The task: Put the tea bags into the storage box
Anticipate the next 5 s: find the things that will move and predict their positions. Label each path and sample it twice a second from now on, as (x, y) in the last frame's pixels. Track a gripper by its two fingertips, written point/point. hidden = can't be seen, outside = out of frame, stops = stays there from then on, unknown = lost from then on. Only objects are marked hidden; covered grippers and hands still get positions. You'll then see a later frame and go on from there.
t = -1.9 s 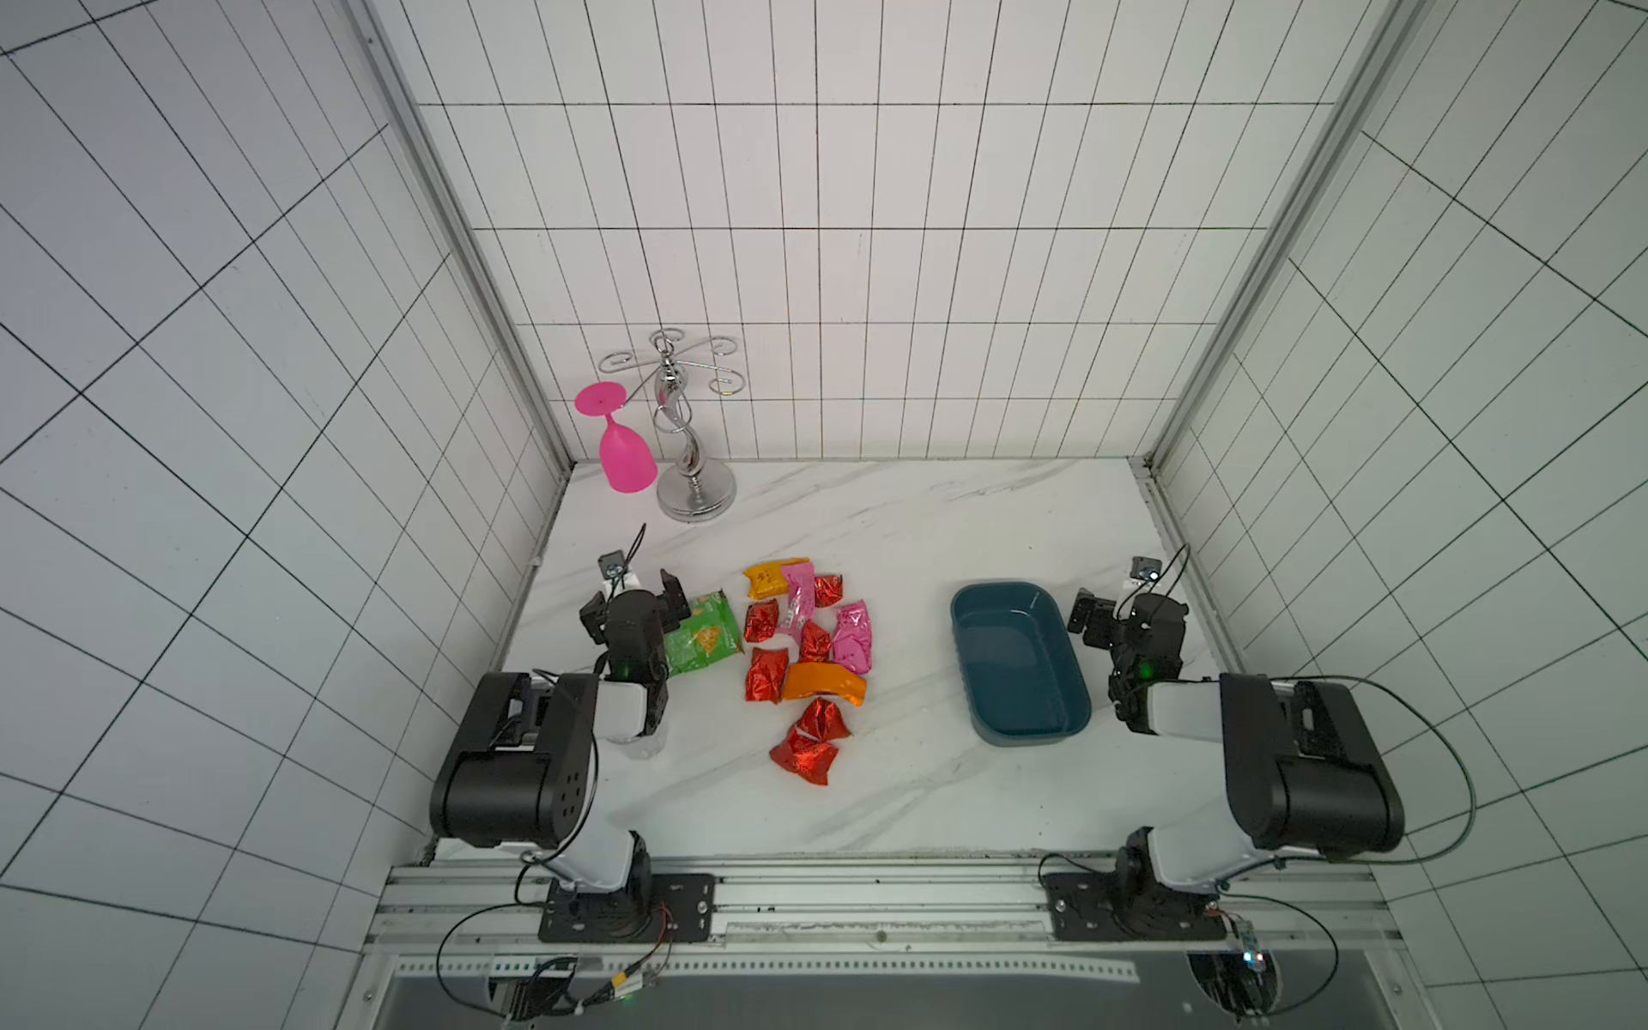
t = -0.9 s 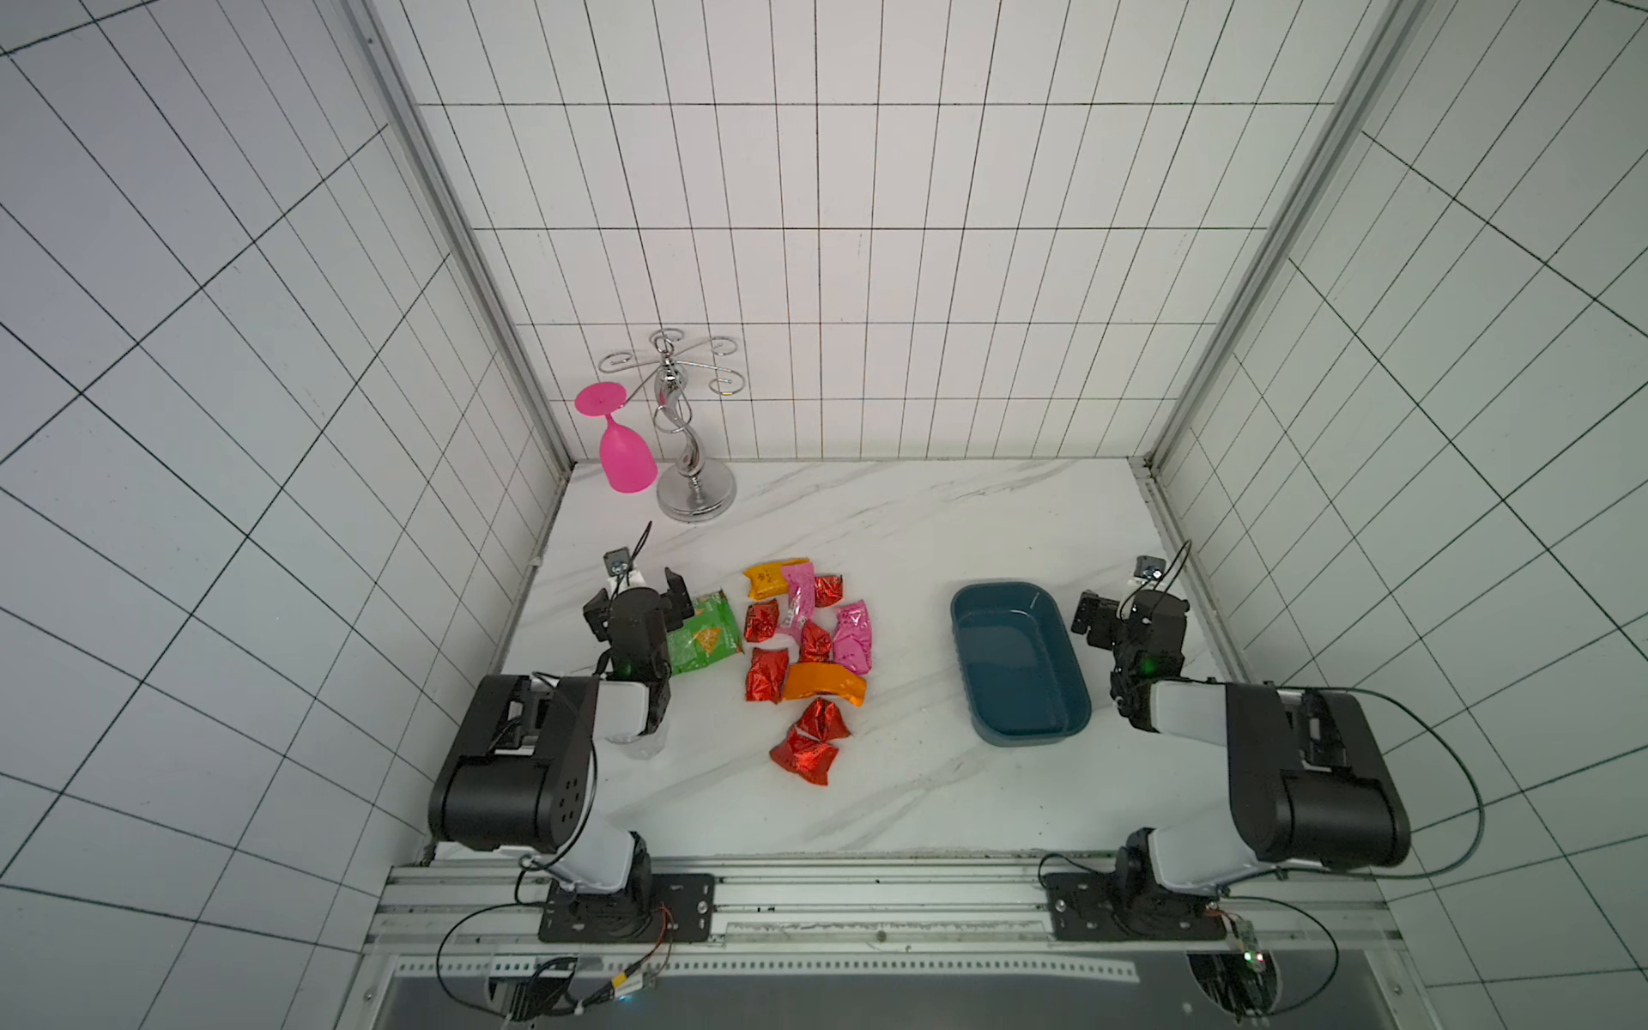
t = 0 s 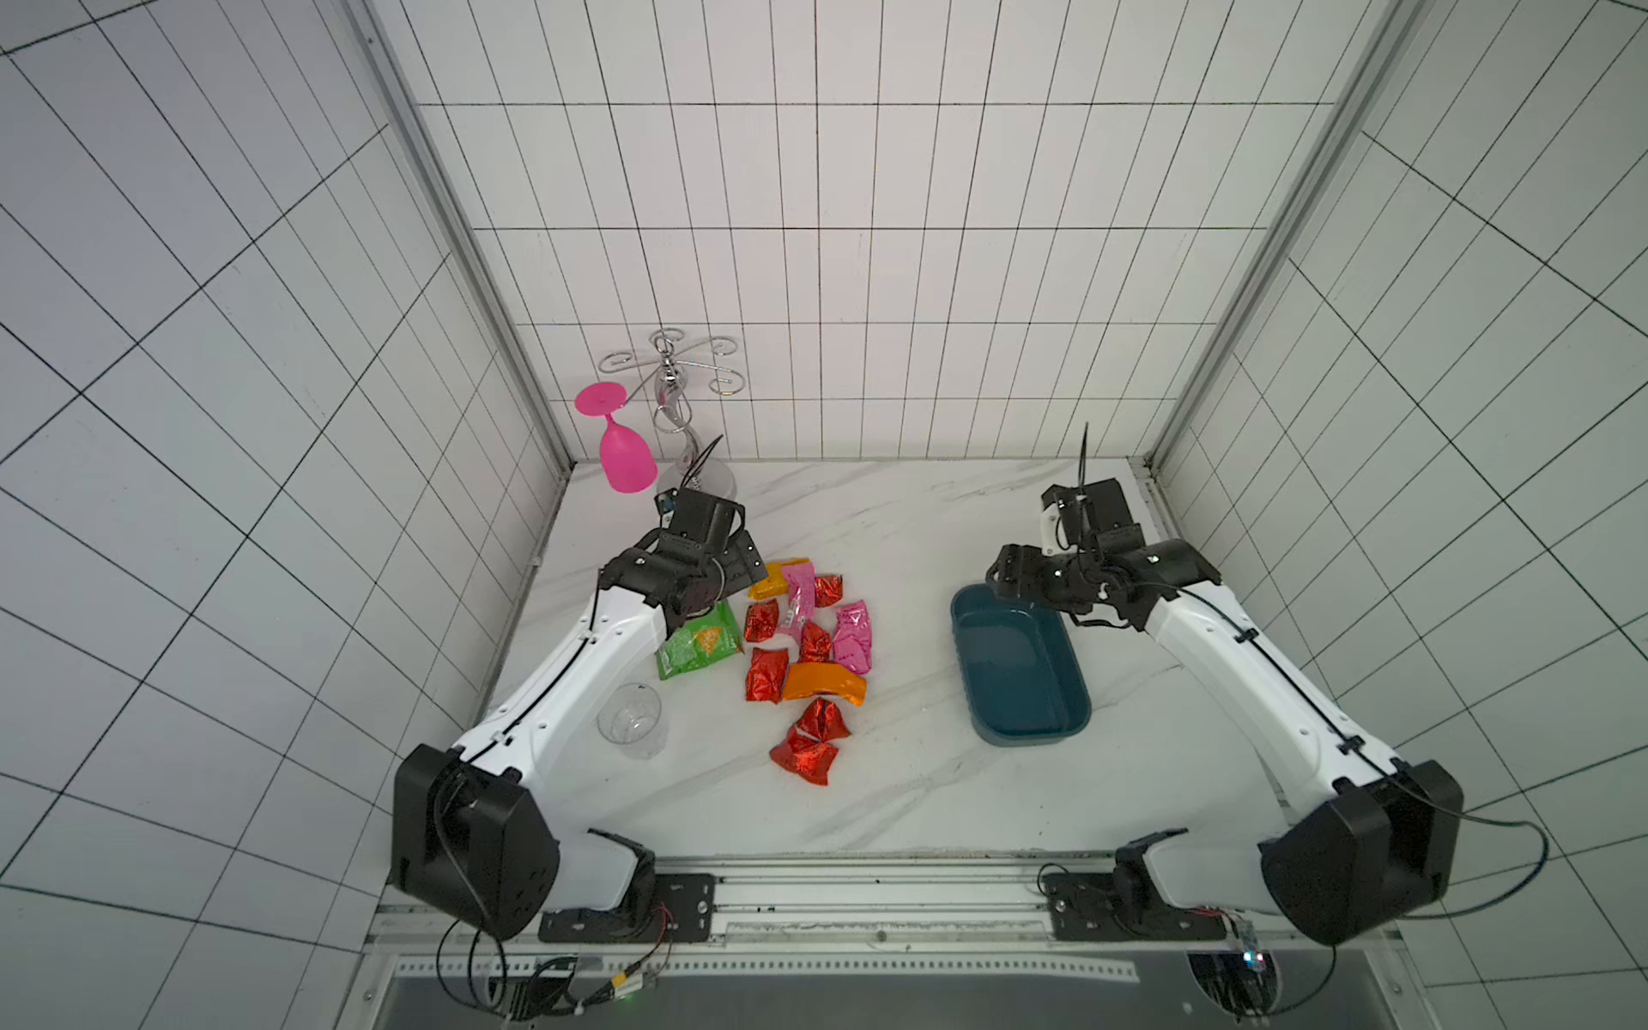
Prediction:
pink tea bag: (852, 636) (852, 636) (851, 636) (858, 622) (918, 602) (1027, 669) (1006, 658) stops
robot's left gripper: (690, 586)/(749, 557) (671, 649)/(732, 616) (672, 686)/(733, 654) (671, 689)/(732, 658) (709, 650)/(765, 619) (746, 642)/(800, 613) (719, 671)/(774, 638) (711, 675)/(766, 641) (690, 674)/(736, 629) (678, 692)/(725, 646) (678, 696)/(726, 651)
robot's right gripper: (990, 575)/(1036, 585) (889, 637)/(918, 639) (850, 629)/(881, 634) (860, 623)/(861, 623) (951, 576)/(952, 576) (1040, 653)/(1041, 653) (1001, 639)/(1003, 638) (979, 612)/(1008, 610) (867, 661)/(898, 654) (811, 671)/(851, 663) (818, 685)/(831, 682)

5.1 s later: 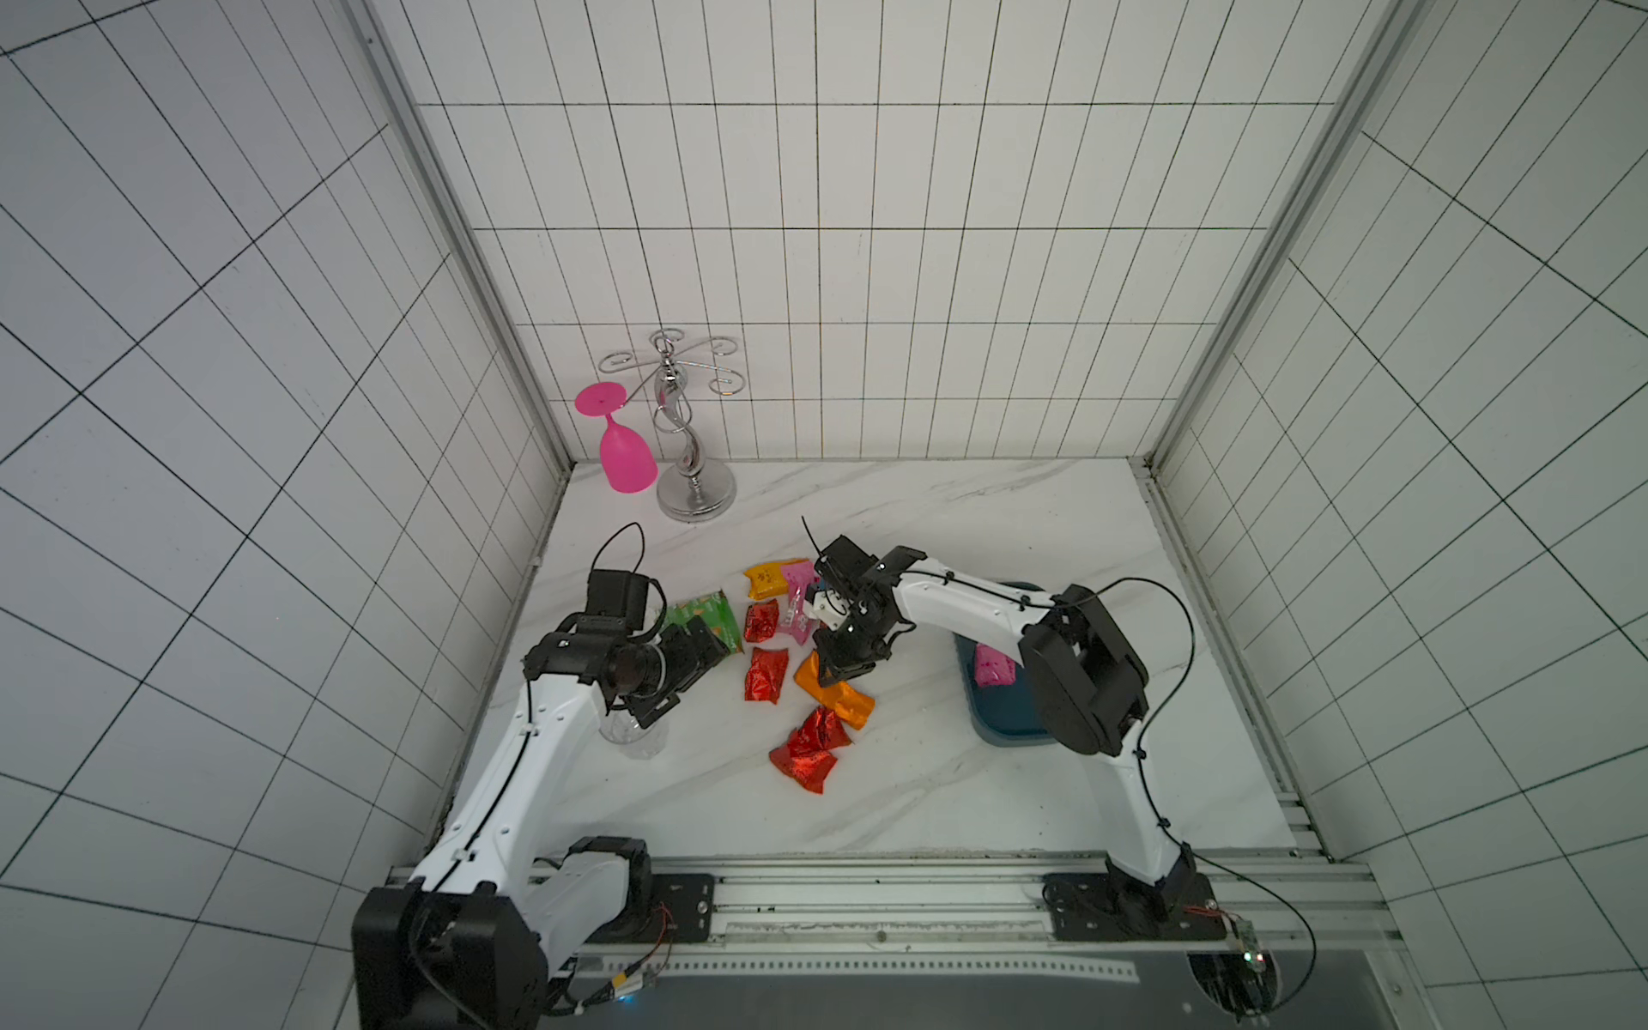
long orange tea bag: (834, 690) (839, 659) (979, 621) (1002, 662) (993, 662) stops
red foil tea bag: hidden hidden (839, 636) (839, 636) (839, 636) (839, 636) (839, 636) (846, 655) (856, 659) (905, 650) (1016, 658)
robot's left gripper: (679, 696)/(727, 651) (680, 690)/(729, 647) (725, 654)/(776, 620) (727, 646)/(778, 611) (707, 657)/(759, 620) (703, 659)/(755, 623) (692, 680)/(747, 647) (688, 682)/(744, 650) (688, 682)/(744, 650) (693, 685)/(748, 652) (722, 665)/(776, 635)
robot's right gripper: (820, 684)/(828, 682) (831, 654)/(833, 653) (968, 608)/(971, 608) (997, 643)/(1000, 643) (978, 631)/(1004, 635) (894, 601)/(931, 600) (830, 619)/(869, 613) (815, 637)/(847, 629) (847, 641)/(849, 641) (876, 602)/(878, 602) (1021, 615)/(1022, 616)

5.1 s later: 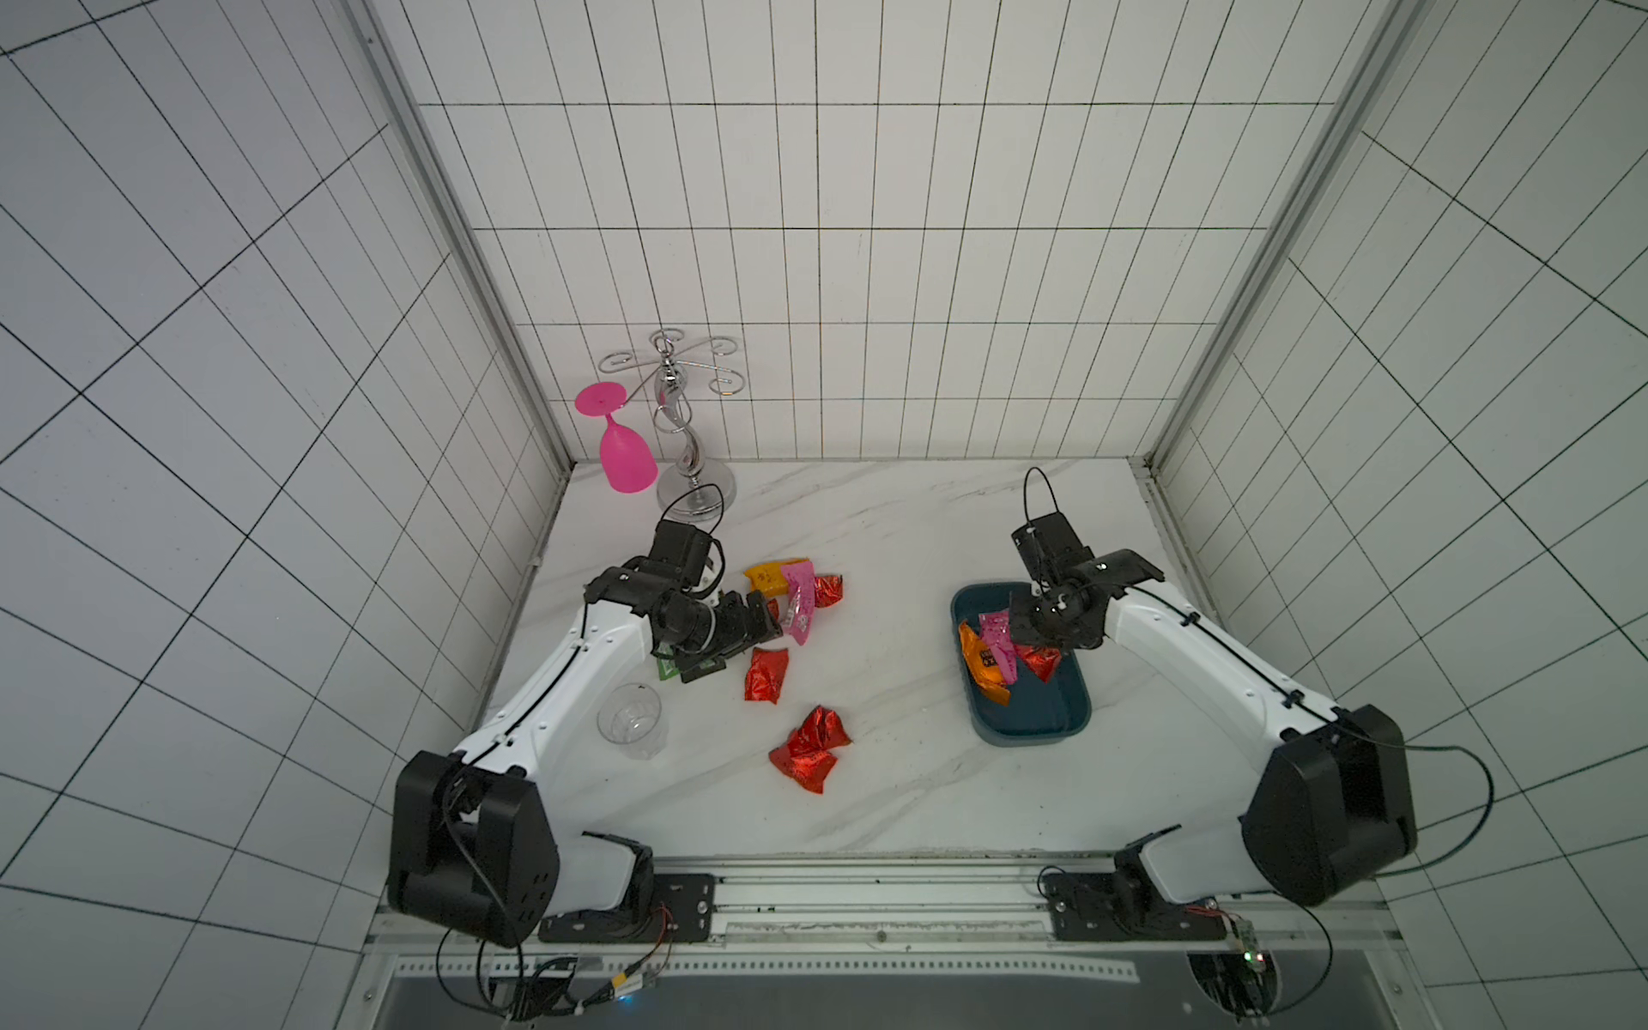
red foil tea bag: (821, 729) (821, 729) (821, 729) (821, 729) (823, 724) (846, 684) (919, 637) (1028, 638) (1030, 636) hidden (1030, 631)
robot's left gripper: (725, 662)/(779, 632) (710, 678)/(765, 645) (704, 675)/(757, 637) (691, 696)/(742, 653) (682, 713)/(735, 669) (683, 715)/(736, 672) (700, 696)/(752, 657) (720, 678)/(773, 642) (713, 697)/(766, 660) (683, 692)/(733, 647) (616, 739)/(672, 684)
robot's right gripper: (1033, 629)/(1034, 629) (1021, 623)/(1045, 624) (927, 642)/(962, 634) (822, 720)/(866, 688) (816, 733)/(851, 706) (830, 709)/(844, 700) (942, 609)/(958, 607) (1027, 627)/(1044, 630) (1005, 624)/(1050, 625) (869, 697)/(911, 670) (781, 764)/(811, 719)

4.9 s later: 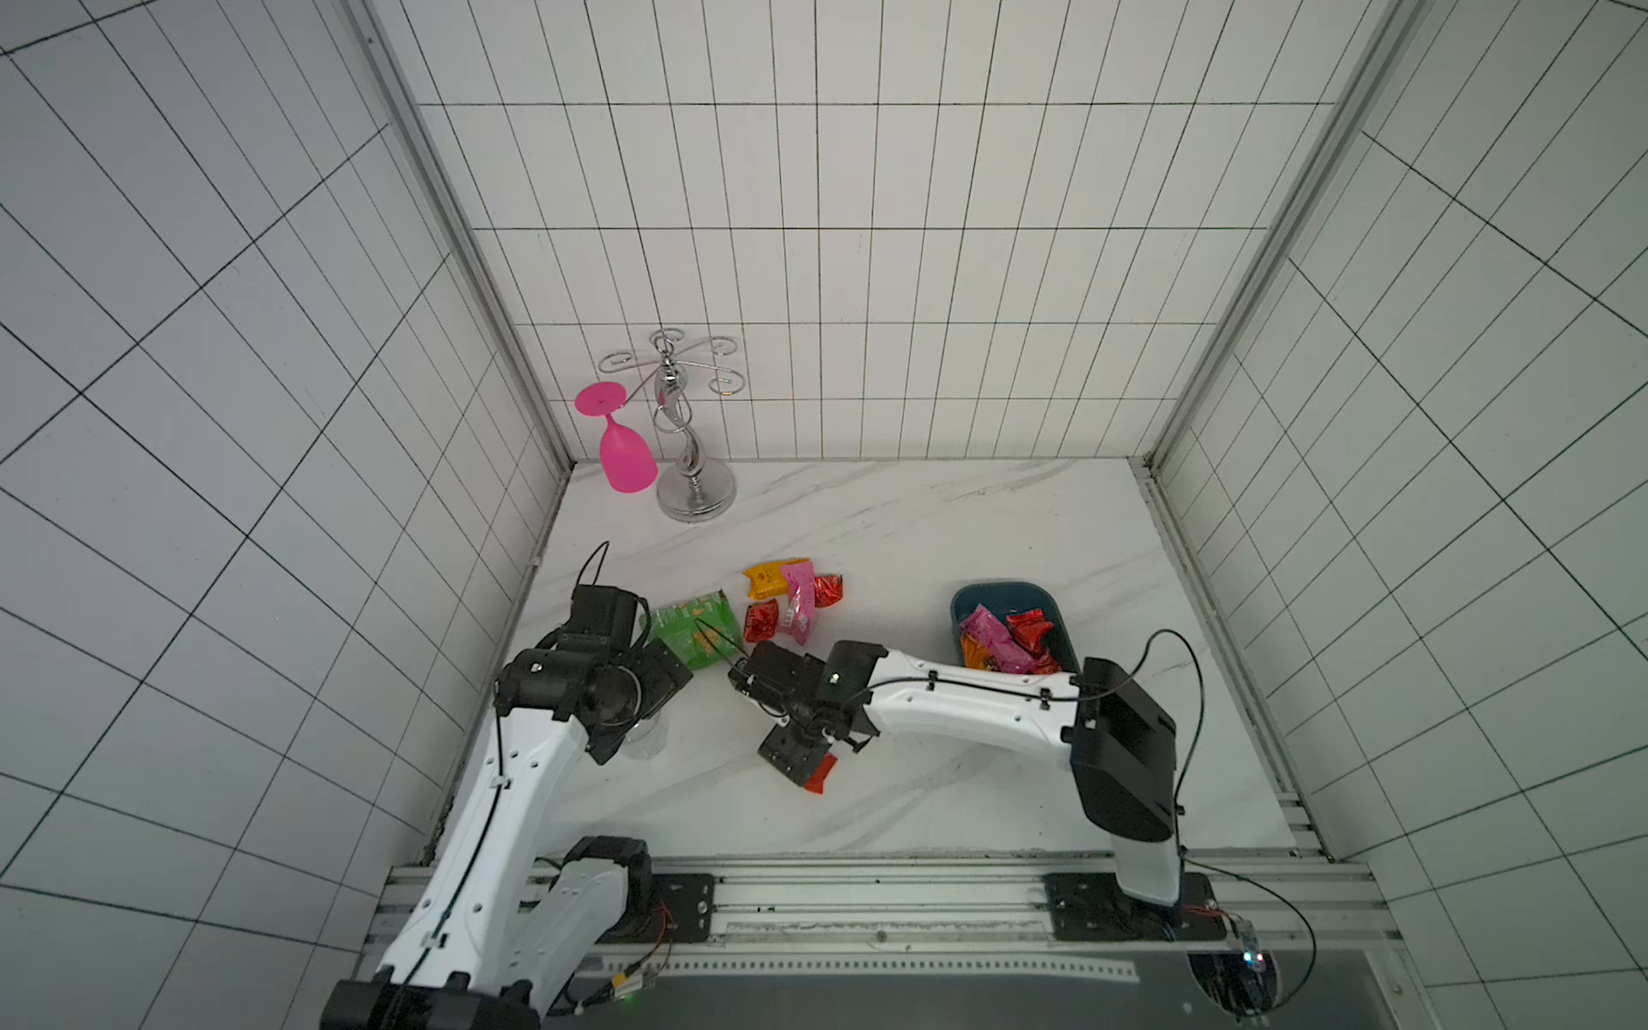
red foil tea bag: (803, 762) (811, 765) (819, 749) (930, 621) (1005, 640) stops
red foil tea bag: hidden (765, 675) hidden (765, 675) (765, 675) (765, 675) (765, 675) (767, 675) (787, 681) (906, 660) (996, 701)
robot's left gripper: (623, 730)/(677, 677) (600, 746)/(656, 690) (620, 737)/(676, 684) (676, 692)/(731, 650) (721, 674)/(782, 648) (717, 686)/(783, 677) (743, 658)/(792, 656) (750, 671)/(791, 670) (764, 674)/(790, 674) (900, 630)/(930, 636) (989, 685)/(1018, 699)
robot's right gripper: (782, 759)/(813, 714) (789, 774)/(813, 735) (800, 743)/(810, 731) (918, 618)/(929, 615) (1014, 620)/(1026, 621) (1005, 614)/(1041, 619) (1024, 629)/(1061, 636) (1031, 634)/(1068, 642) (1032, 634)/(1070, 642) (1068, 656)/(1104, 673) (1094, 681)/(1125, 705)

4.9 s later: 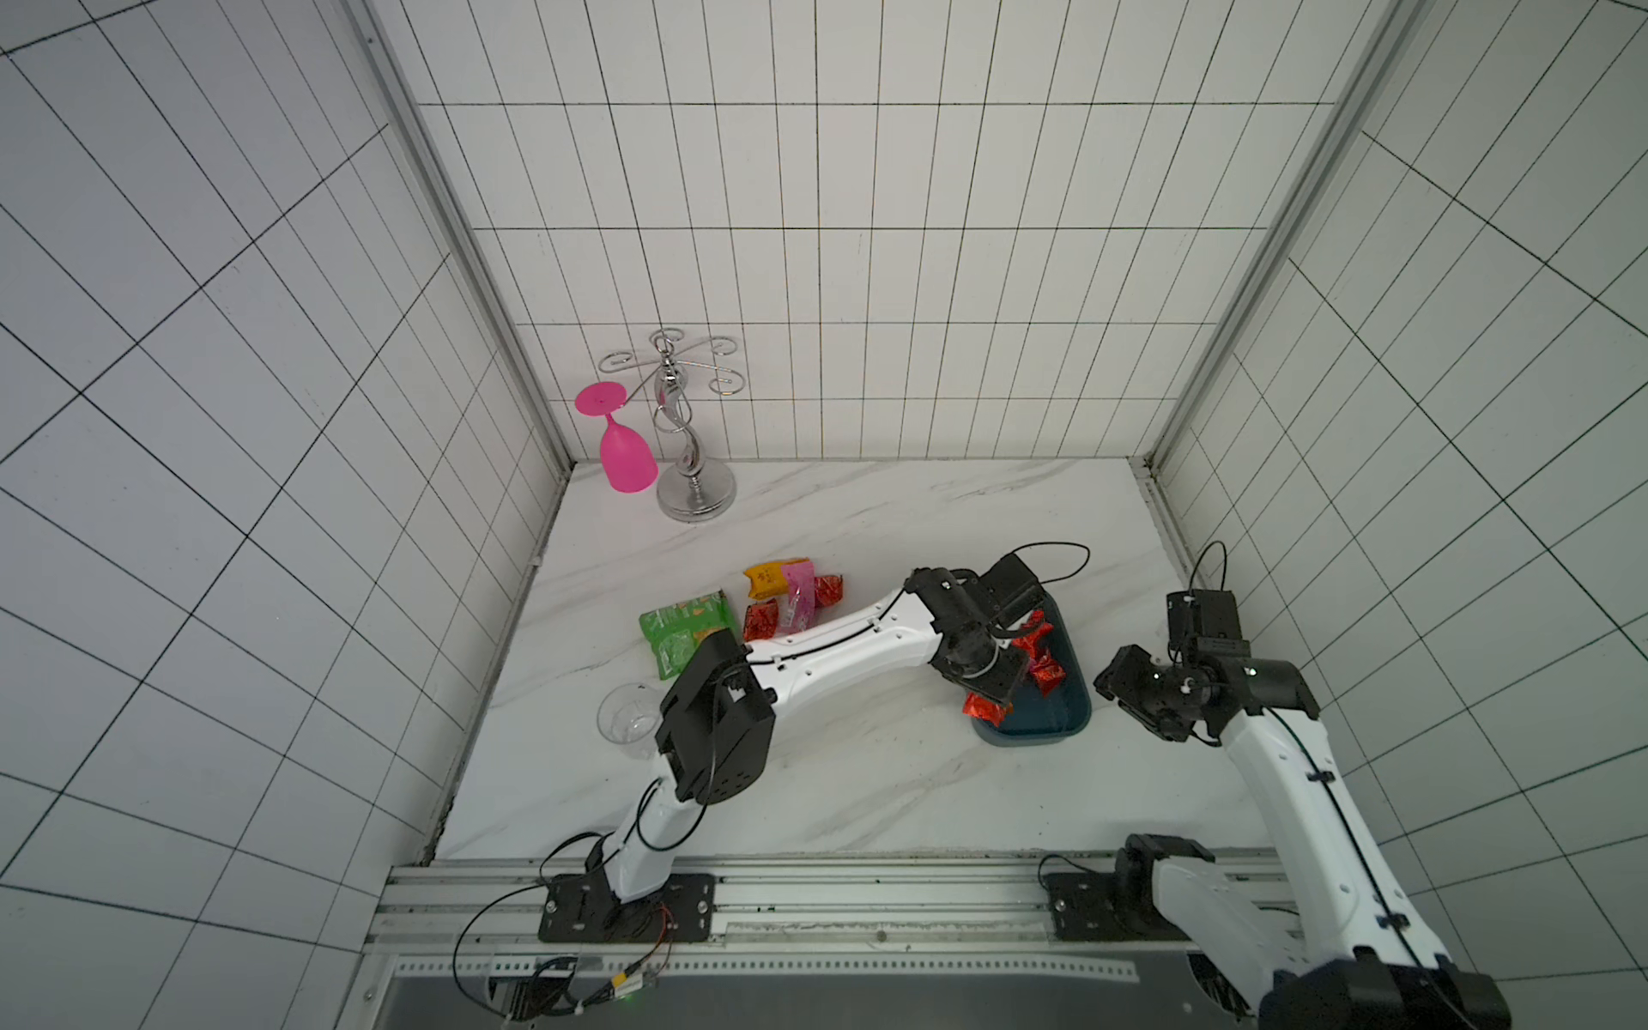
red foil tea bag: (989, 700) (1027, 703) (1053, 718) (1053, 718) (1053, 718) (1053, 718) (1053, 718) hidden hidden hidden hidden
pink tea bag: (798, 603) (798, 603) (798, 603) (798, 603) (797, 608) (791, 624) (785, 636) (788, 641) (793, 651) (806, 646) (947, 674)
robot's left gripper: (985, 680)/(1014, 694) (1008, 665)/(1051, 681) (829, 608)/(875, 604) (687, 660)/(731, 639) (673, 662)/(715, 638) (677, 665)/(718, 640) (679, 666)/(719, 640) (680, 667)/(720, 642) (680, 667)/(721, 642) (687, 664)/(726, 639) (748, 659)/(786, 638)
robot's right gripper: (1096, 681)/(1128, 706) (1086, 681)/(1116, 704) (1031, 633)/(1065, 646) (860, 584)/(906, 589) (786, 568)/(825, 576) (794, 581)/(804, 583) (788, 575)/(823, 581) (758, 637)/(800, 636) (779, 650)/(806, 648) (804, 640)/(812, 639) (969, 624)/(977, 625)

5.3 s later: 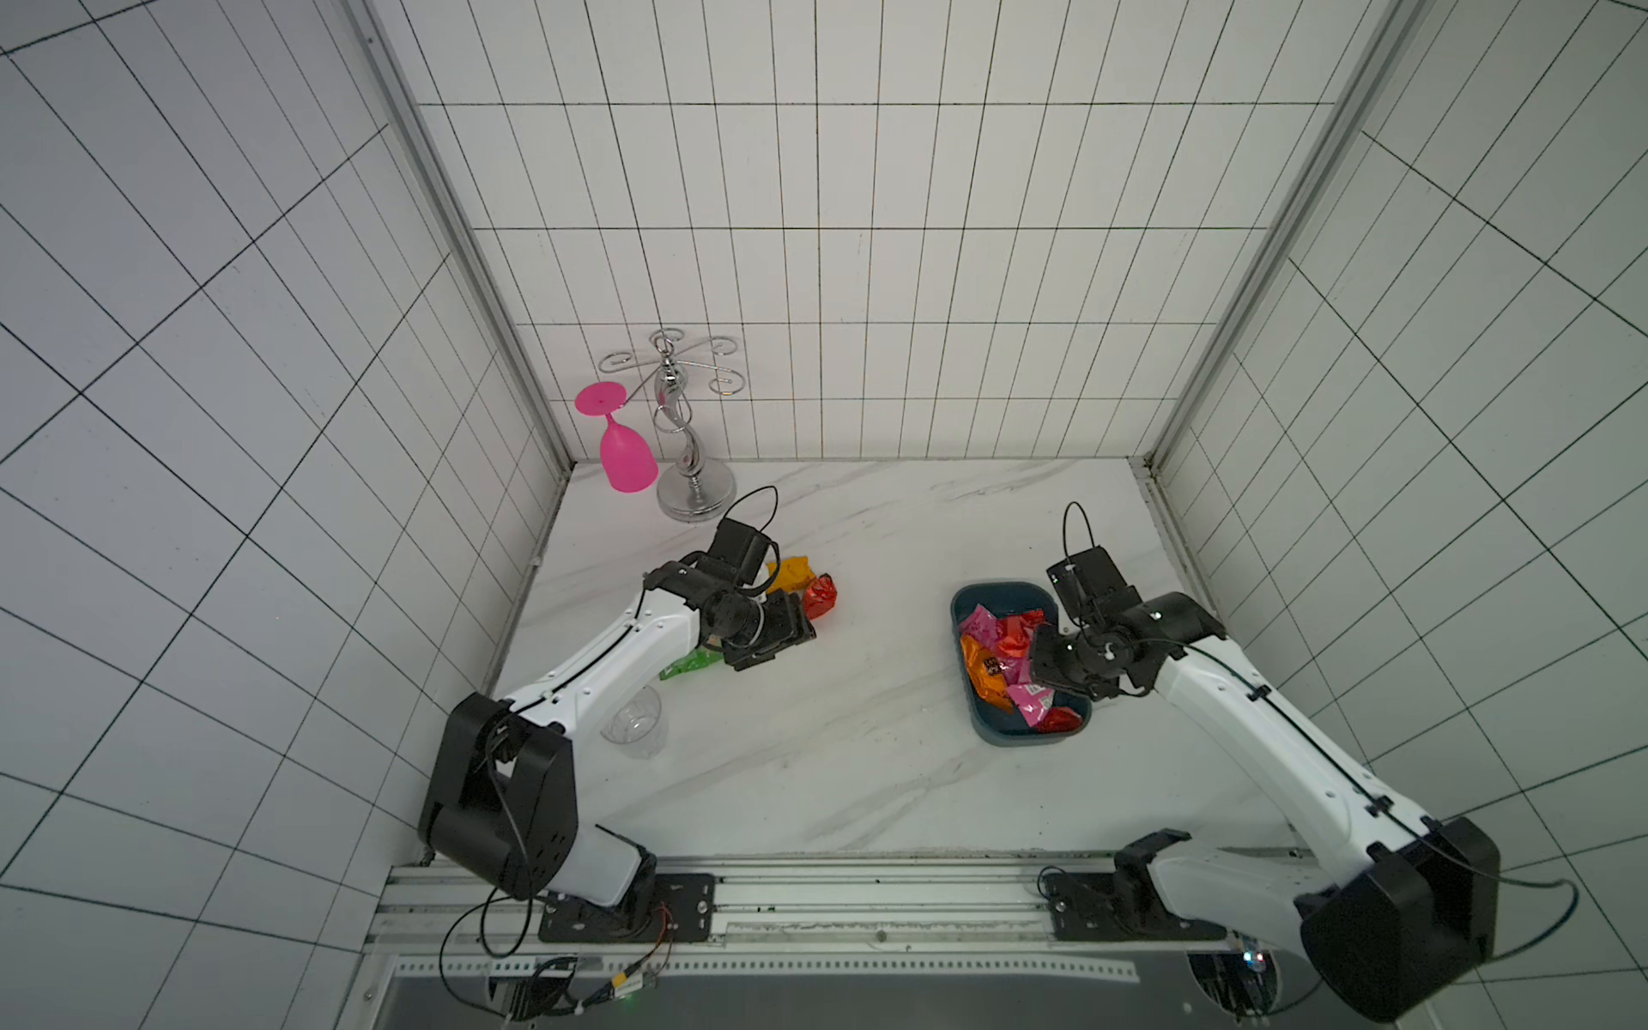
red foil tea bag: (819, 597) (819, 597) (819, 597) (819, 597) (819, 597) (822, 601) (840, 603) (938, 601) (1000, 651) stops
robot's left gripper: (774, 653)/(813, 634) (777, 644)/(817, 626) (757, 645)/(797, 625) (714, 649)/(753, 624) (708, 650)/(748, 628) (695, 655)/(735, 632) (698, 656)/(737, 633) (725, 648)/(763, 625) (751, 646)/(790, 626) (725, 603)/(770, 590) (719, 609)/(761, 603)
robot's right gripper: (1038, 672)/(1046, 674) (1025, 679)/(1045, 686) (1018, 643)/(1057, 654) (893, 598)/(934, 601) (817, 570)/(862, 577) (811, 591)/(831, 595) (825, 582)/(827, 582) (954, 577)/(955, 578) (988, 633)/(995, 634) (987, 619)/(1016, 621) (991, 600)/(1021, 604)

